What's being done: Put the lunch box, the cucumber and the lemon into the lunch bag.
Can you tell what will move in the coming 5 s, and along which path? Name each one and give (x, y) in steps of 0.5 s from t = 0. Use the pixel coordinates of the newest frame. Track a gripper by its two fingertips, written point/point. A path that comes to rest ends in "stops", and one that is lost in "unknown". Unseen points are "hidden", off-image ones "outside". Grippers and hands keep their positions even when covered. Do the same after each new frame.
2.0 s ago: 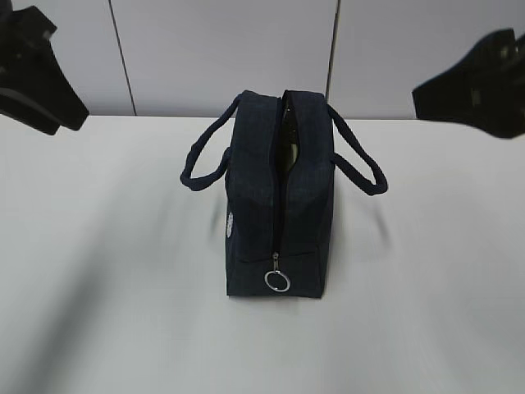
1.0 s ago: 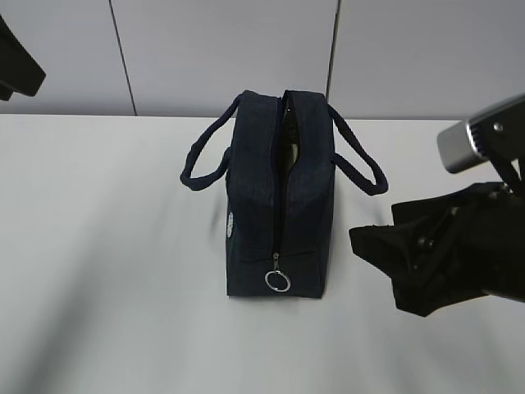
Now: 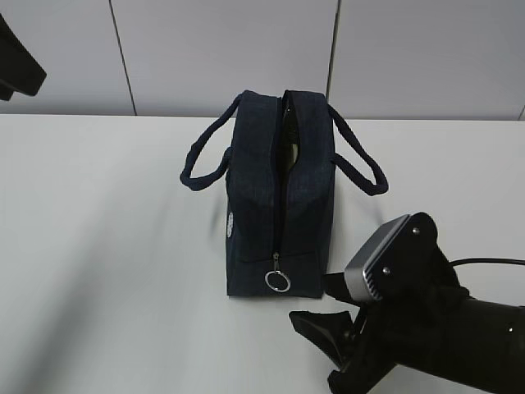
robot's left gripper: (22, 86)/(41, 80) (23, 86)/(41, 80) (23, 85)/(42, 79) (23, 85)/(42, 79) (24, 85)/(43, 79) (25, 85)/(44, 78) (29, 82)/(48, 75) (30, 82)/(48, 75) stops
robot's right gripper: (297, 319)/(323, 288) (278, 315)/(304, 287) (272, 308)/(299, 285) (268, 308)/(295, 286) (262, 307)/(288, 285) (254, 295)/(280, 275) (254, 299)/(281, 278) (253, 300)/(280, 280) (248, 294)/(274, 274) (253, 288)/(270, 276) (265, 276)/(272, 272)

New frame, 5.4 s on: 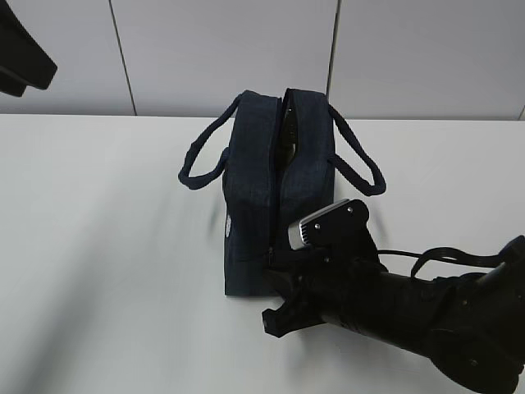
robot's left gripper: (33, 80)/(51, 72) (32, 81)/(51, 73) (38, 84)/(56, 77) (78, 105)/(96, 100) (95, 128)/(114, 124) (87, 204)/(112, 203) (152, 228)/(178, 235) (205, 220)/(229, 230) (217, 221)/(240, 232) (231, 226)/(246, 233) (239, 228)/(240, 228)
robot's right gripper: (270, 276)/(270, 276) (272, 269)/(272, 269) (276, 272)/(276, 272) (278, 268)/(278, 268) (281, 258)/(281, 258) (281, 246)/(281, 246) (280, 224)/(280, 224) (281, 213)/(281, 213) (282, 212)/(282, 212) (283, 212)/(283, 212) (278, 199)/(278, 199)

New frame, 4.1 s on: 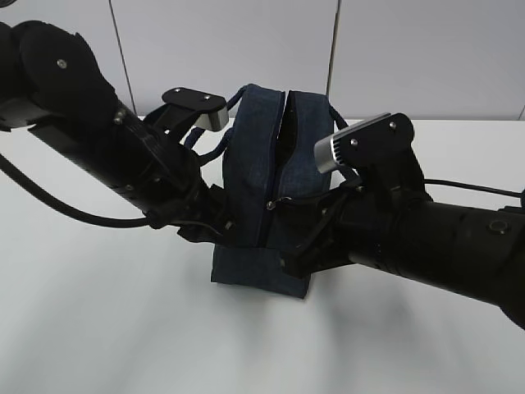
robot's left gripper: (220, 224)/(243, 234) (234, 227)/(244, 232) (239, 228)/(240, 228) (240, 226)/(241, 226) (242, 224)/(243, 225) (242, 220)/(243, 220) stops
robot's right gripper: (282, 212)/(282, 212) (283, 212)/(283, 212) (277, 195)/(277, 195) (278, 171)/(278, 171) (277, 152)/(277, 152) (290, 128)/(290, 128) (283, 107)/(283, 107) (299, 85)/(299, 85) (299, 69)/(299, 69) (300, 64)/(300, 64) (303, 71)/(303, 71)

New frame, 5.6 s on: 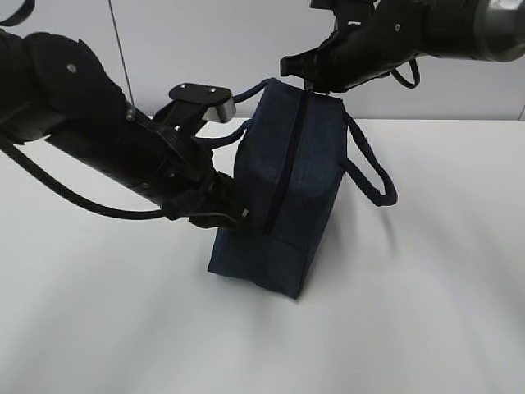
dark blue lunch bag: (284, 185) (283, 188) (281, 189) (281, 189) (273, 190) (269, 194) (269, 195) (269, 196) (270, 198) (269, 203) (272, 205)
robot's left gripper: (244, 213)/(253, 216) (224, 124)/(247, 122) (232, 101)/(260, 94) (251, 118)/(278, 111) (267, 130)/(269, 130) (265, 137)/(265, 137) (264, 138)/(264, 138) (268, 137)/(268, 137) (271, 136)/(271, 136) (267, 145)/(268, 145) (279, 148)/(279, 148)
robot's right gripper: (310, 84)/(310, 84) (310, 91)/(310, 91) (309, 89)/(309, 89) (309, 90)/(309, 90) (310, 92)/(310, 92) (309, 97)/(309, 97) (308, 75)/(308, 75) (316, 91)/(316, 91) (323, 102)/(323, 102) (311, 105)/(311, 105) (320, 113)/(320, 113)

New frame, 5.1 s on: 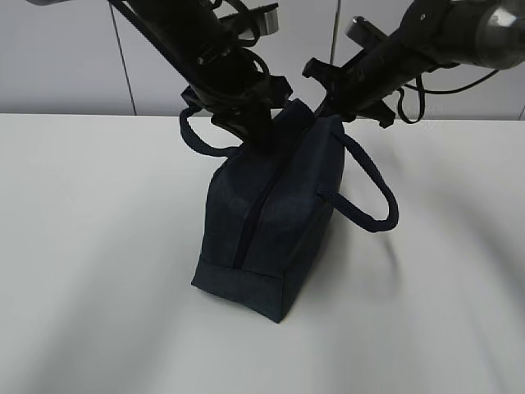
dark blue lunch bag: (272, 205) (268, 209) (267, 209) (258, 208) (258, 208) (254, 209) (248, 209) (248, 209) (248, 208) (239, 204) (238, 204)
robot's left gripper: (279, 147)/(279, 147) (277, 142)/(277, 142) (271, 141)/(279, 141) (248, 129)/(278, 128) (265, 129)/(292, 127) (280, 140)/(280, 140) (277, 132)/(277, 132) (280, 131)/(280, 131) (279, 131)/(279, 131) (275, 129)/(275, 129) (271, 131)/(271, 131)
robot's right gripper: (319, 121)/(319, 121) (318, 146)/(318, 146) (316, 152)/(316, 152) (312, 150)/(312, 150) (311, 150)/(311, 150) (311, 150)/(311, 150) (310, 154)/(310, 154) (311, 155)/(311, 155) (310, 157)/(310, 157) (311, 136)/(319, 139) (306, 97)/(333, 103)

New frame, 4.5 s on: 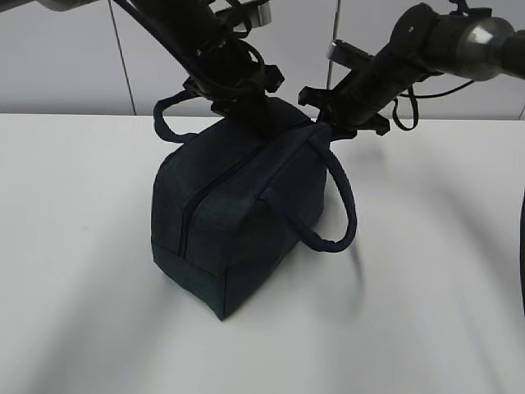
robot's left gripper: (275, 129)/(275, 129) (272, 130)/(272, 130) (249, 128)/(271, 128) (216, 90)/(240, 93) (178, 62)/(203, 66) (115, 38)/(140, 43) (44, 75)/(68, 81) outside outside outside outside
robot's right gripper: (311, 137)/(318, 140) (305, 98)/(333, 105) (319, 67)/(345, 69) (346, 18)/(375, 17) (402, 23)/(436, 17) (474, 41)/(512, 32) outside outside stops

